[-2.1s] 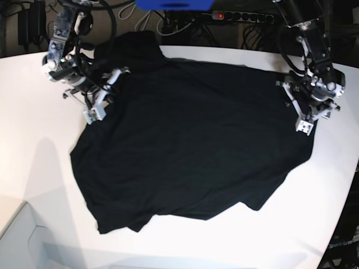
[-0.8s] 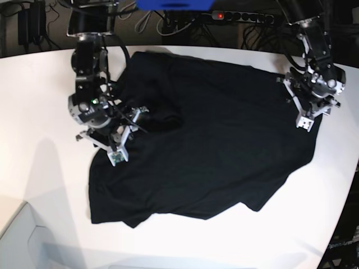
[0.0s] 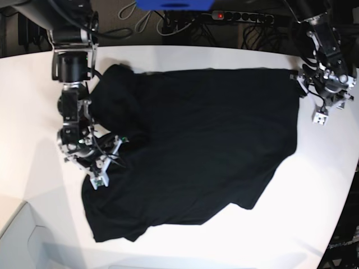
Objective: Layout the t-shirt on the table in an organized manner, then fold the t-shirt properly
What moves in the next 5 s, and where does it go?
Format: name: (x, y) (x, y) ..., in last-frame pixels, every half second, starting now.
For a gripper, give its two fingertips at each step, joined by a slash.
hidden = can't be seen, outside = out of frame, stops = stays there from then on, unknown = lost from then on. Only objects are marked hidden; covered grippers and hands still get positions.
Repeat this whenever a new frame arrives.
black t-shirt: (182, 145) (173, 144) (173, 144) (172, 149) (185, 147) (185, 146) (190, 143) (190, 143) (189, 143) (187, 142) (185, 141)
robot's left gripper: (322, 103)/(302, 95) (315, 128)/(292, 121) (254, 100)/(254, 100) (262, 114)/(262, 114) (281, 113)/(281, 113) (288, 112)/(288, 112) (294, 110)/(294, 110) (295, 113)/(295, 113) (295, 113)/(295, 113) (292, 112)/(291, 112) (287, 114)/(287, 114)
robot's right gripper: (115, 158)/(101, 162) (106, 160)/(93, 162) (107, 160)/(94, 163) (92, 172)/(78, 175) (95, 170)/(82, 172) (69, 178)/(57, 179) (62, 182)/(46, 183) (113, 115)/(97, 120) (116, 87)/(100, 92) (96, 57)/(80, 61) (126, 44)/(112, 50)

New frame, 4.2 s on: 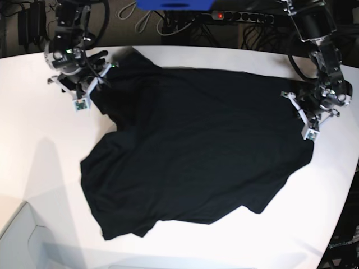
black t-shirt: (188, 143) (186, 142) (184, 141) (183, 140) (180, 137) (178, 135) (178, 135) (178, 135) (178, 135) (184, 138) (191, 142)
robot's left gripper: (295, 112)/(295, 112) (289, 113)/(289, 113) (288, 114)/(288, 114) (287, 112)/(287, 112) (287, 111)/(287, 111) (294, 124)/(294, 124) (299, 189)/(282, 185) (277, 191)/(259, 195) (281, 184)/(262, 189) (273, 184)/(272, 184) (299, 205)/(298, 206)
robot's right gripper: (100, 87)/(85, 89) (119, 43)/(104, 49) (101, 52)/(87, 58) (124, 128)/(108, 134) (78, 112)/(65, 111) (114, 112)/(100, 115) (138, 97)/(125, 102) (137, 94)/(124, 99) (137, 94)/(124, 99) (137, 94)/(124, 99) (141, 97)/(128, 102)

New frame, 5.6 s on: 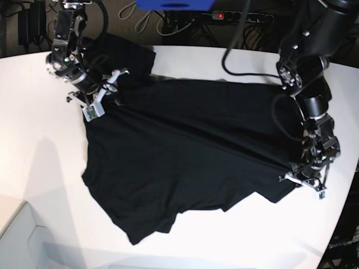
black t-shirt: (183, 141) (178, 137) (178, 137) (178, 137) (182, 138) (182, 138) (175, 135) stops
robot's left gripper: (298, 187)/(296, 187) (308, 185)/(299, 188) (285, 180)/(268, 185) (277, 181)/(277, 181) (300, 212)/(300, 212) (309, 202)/(298, 207) (311, 166)/(306, 170) (289, 106)/(283, 108) (302, 88)/(296, 90) (292, 93)/(290, 94) (296, 89)/(296, 89)
robot's right gripper: (119, 96)/(107, 100) (117, 94)/(105, 98) (117, 94)/(105, 98) (117, 94)/(105, 98) (117, 95)/(105, 99) (117, 95)/(105, 99) (108, 95)/(95, 100) (108, 96)/(95, 100) (105, 111)/(91, 116) (148, 127)/(135, 135) (160, 142)/(158, 143)

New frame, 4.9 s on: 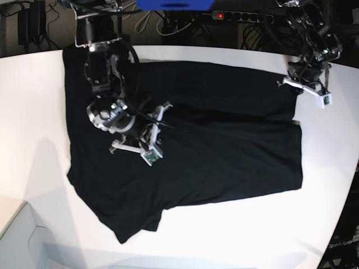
black t-shirt: (173, 134) (178, 132) (177, 135) (177, 138) (182, 140) stops
robot's left gripper: (294, 91)/(294, 91) (303, 78)/(302, 78) (310, 87)/(310, 87) (302, 101)/(302, 101) (314, 104)/(314, 104) (321, 117)/(321, 118) (327, 87)/(315, 92) (317, 70)/(305, 76) (311, 78)/(302, 81) (311, 74)/(301, 76) (303, 74)/(302, 74)
robot's right gripper: (159, 142)/(157, 143) (163, 153)/(161, 154) (155, 164)/(153, 165) (130, 163)/(128, 164) (105, 152)/(103, 153) (100, 176)/(98, 176) (98, 127)/(79, 131) (86, 97)/(61, 100) (84, 91)/(59, 95) (81, 89)/(55, 92) (84, 80)/(58, 84)

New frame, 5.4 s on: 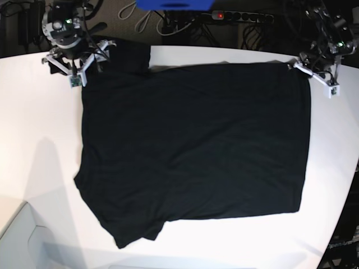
black t-shirt: (184, 141) (186, 140) (186, 137) (193, 136) (194, 159) (192, 168) (192, 162) (192, 159) (190, 163) (190, 165) (189, 166)
robot's left gripper: (301, 74)/(300, 74) (301, 72)/(300, 72) (321, 87)/(321, 87) (334, 99)/(333, 99) (340, 154)/(339, 154) (334, 170)/(333, 170) (339, 150)/(338, 150) (334, 138)/(333, 138) (330, 158)/(329, 159) (319, 165)/(318, 166) (312, 167)/(312, 167)
robot's right gripper: (100, 71)/(74, 76) (110, 62)/(88, 67) (93, 62)/(91, 62) (115, 72)/(113, 73) (112, 128)/(110, 129) (101, 145)/(99, 145) (97, 117)/(96, 118) (99, 120)/(97, 121) (101, 132)/(99, 133) (106, 136)/(105, 136) (106, 150)/(105, 151)

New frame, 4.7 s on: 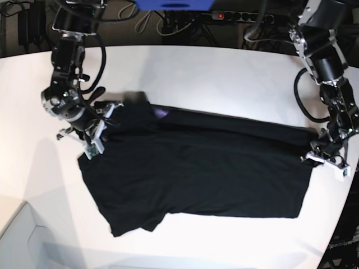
black t-shirt: (190, 166) (189, 167) (189, 168) (188, 169) (188, 169) (188, 169) (189, 169) (189, 168) (190, 168) (190, 171) (189, 176)
robot's left gripper: (313, 166)/(312, 167) (312, 166)/(311, 167) (319, 155)/(304, 162) (326, 143)/(308, 149) (319, 140)/(306, 146) (310, 143)/(309, 143) (309, 142)/(308, 143) (310, 142)/(309, 142) (311, 142)/(310, 142) (317, 141)/(316, 141) (322, 160)/(320, 160)
robot's right gripper: (106, 139)/(105, 140) (106, 151)/(105, 152) (111, 146)/(103, 150) (84, 126)/(74, 129) (90, 112)/(80, 114) (93, 104)/(83, 107) (113, 103)/(89, 109) (119, 107)/(96, 113) (110, 111)/(100, 114) (96, 127)/(94, 128) (83, 150)/(81, 151)

